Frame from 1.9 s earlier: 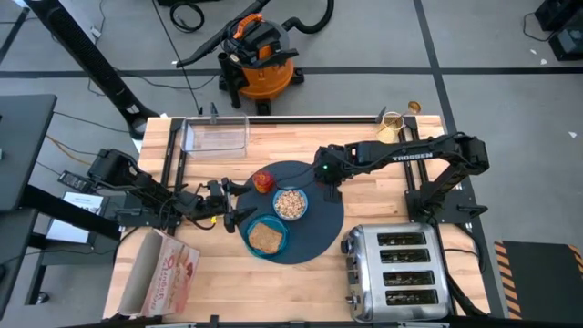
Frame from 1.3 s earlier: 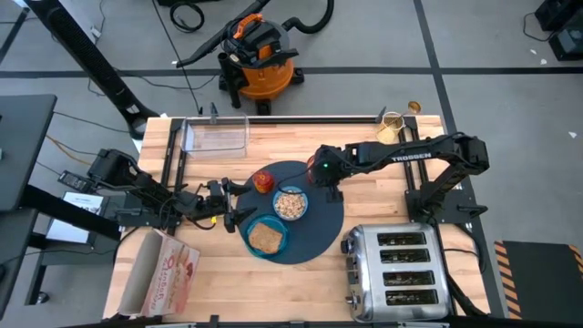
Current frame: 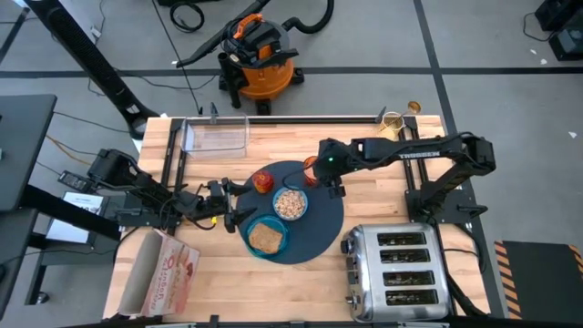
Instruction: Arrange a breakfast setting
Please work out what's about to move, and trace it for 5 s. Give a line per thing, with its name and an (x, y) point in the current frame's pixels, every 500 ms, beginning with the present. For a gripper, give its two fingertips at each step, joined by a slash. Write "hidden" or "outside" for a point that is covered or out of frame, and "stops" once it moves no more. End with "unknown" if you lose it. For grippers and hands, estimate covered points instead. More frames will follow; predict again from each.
robot's left gripper: (254, 188)/(257, 208) (254, 188)/(257, 208) (254, 188)/(257, 208) (254, 187)/(257, 207) (251, 182)/(256, 196) (253, 185)/(254, 195) (264, 187)/(260, 197) (267, 174)/(266, 185) (271, 175)/(267, 186) stops
robot's right gripper: (317, 180)/(315, 169) (323, 162)/(325, 148) (368, 102)/(380, 102) (394, 96)/(407, 96) (394, 95)/(405, 99) (392, 90)/(404, 86) (407, 83)/(416, 76) (401, 96)/(411, 91) (402, 106)/(411, 102) (400, 96)/(408, 91) (390, 97)/(398, 95)

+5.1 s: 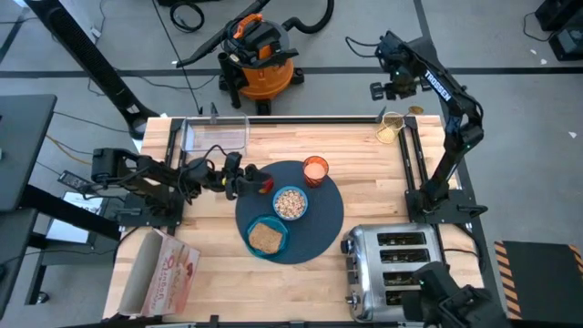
robot's left gripper: (273, 177)/(265, 186) (272, 179)/(261, 188) (270, 187)/(259, 193) (271, 184)/(260, 189) (272, 187)/(261, 193) (272, 185)/(262, 191) (273, 184)/(263, 190) (273, 183)/(264, 189) (273, 181)/(264, 187) (272, 190)/(262, 196) (271, 183)/(261, 188)
robot's right gripper: (393, 100)/(400, 99) (398, 111)/(398, 110) (402, 114)/(402, 114) (389, 119)/(389, 119) (383, 110)/(383, 110) (404, 118)/(404, 118) (421, 117)/(421, 117) (418, 126)/(419, 126) (416, 113)/(416, 113) (406, 109)/(408, 110) (407, 109)/(410, 115)

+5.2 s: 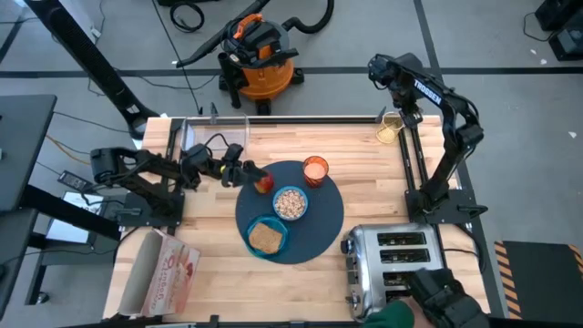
gold spoon: (403, 119) (403, 119) (403, 119) (402, 120) (400, 123) (398, 126) (395, 125) (392, 121) (391, 122) hidden hidden
yellow translucent cup: (390, 128) (390, 128) (390, 128) (390, 129) (390, 135) (391, 142) stops
robot's left gripper: (269, 176)/(260, 180) (264, 159)/(257, 163) (263, 158)/(257, 161) (263, 159)/(257, 162) (263, 160)/(257, 163) (263, 163)/(256, 166) (263, 162)/(255, 169) (263, 161)/(254, 169) (266, 162)/(249, 171) (262, 163)/(240, 175) (271, 167)/(252, 180)
robot's right gripper: (407, 109)/(410, 115) (412, 102)/(414, 108) (412, 107)/(413, 113) (413, 110)/(413, 112) (412, 110)/(412, 111) (402, 112)/(402, 112) (398, 103)/(398, 103) (387, 97)/(388, 97) (372, 94)/(372, 94) (350, 127)/(350, 127) (348, 168)/(348, 168)

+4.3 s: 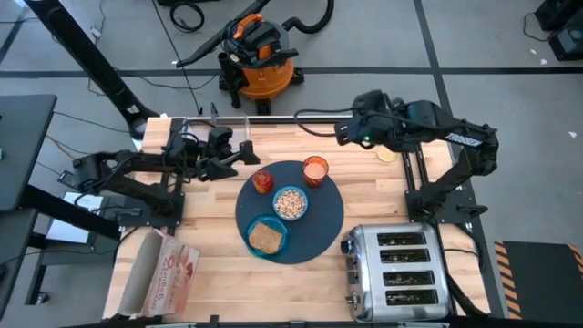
robot's left gripper: (261, 163)/(238, 174) (269, 165)/(250, 177) (276, 174)/(261, 188) (264, 197)/(243, 214) (237, 200)/(217, 220) (231, 199)/(210, 219) (232, 200)/(212, 219) (232, 198)/(213, 218) (233, 195)/(216, 215) (236, 187)/(223, 207) (234, 173)/(219, 193)
robot's right gripper: (354, 110)/(354, 110) (349, 153)/(349, 153) (335, 188)/(335, 188) (315, 208)/(315, 208) (314, 203)/(314, 203) (318, 199)/(318, 199) (316, 196)/(316, 196) (321, 197)/(321, 197) (318, 196)/(321, 196) (311, 191)/(317, 190) (300, 177)/(306, 177)

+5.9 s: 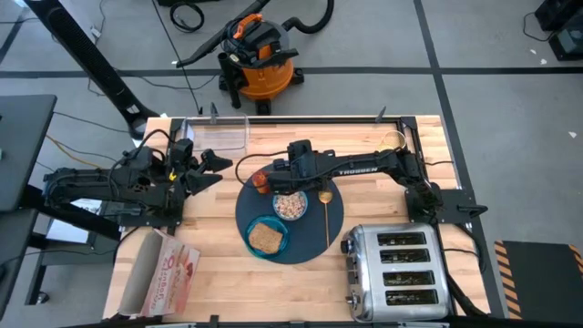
robot's left gripper: (234, 162)/(222, 176) (234, 162)/(222, 176) (239, 160)/(232, 173) (231, 133)/(252, 142) (204, 133)/(228, 132) (199, 137)/(222, 136) (207, 145)/(220, 145) (213, 153)/(217, 153) (217, 156)/(218, 156) (216, 156)/(219, 156) (215, 159)/(226, 161)
robot's right gripper: (300, 153)/(306, 152) (298, 154)/(307, 152) (293, 153)/(306, 150) (325, 126)/(339, 123) (331, 122)/(346, 118) (317, 133)/(331, 130) (317, 139)/(331, 135) (316, 151)/(330, 145) (316, 158)/(329, 152) stops

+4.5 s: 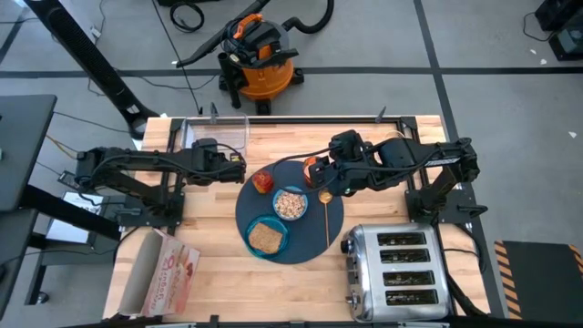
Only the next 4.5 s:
robot's left gripper: (216, 156)/(219, 156) (215, 159)/(226, 161) (209, 155)/(220, 164) (194, 156)/(198, 166) (206, 179)/(205, 185) (221, 205)/(221, 205) stops
robot's right gripper: (316, 159)/(329, 154) (318, 161)/(331, 156) (312, 167)/(326, 164) (308, 160)/(322, 159) (308, 158)/(321, 156) (307, 156)/(321, 155) (309, 155)/(322, 155) (316, 136)/(323, 136) (324, 140)/(326, 140) (375, 155)/(375, 155)

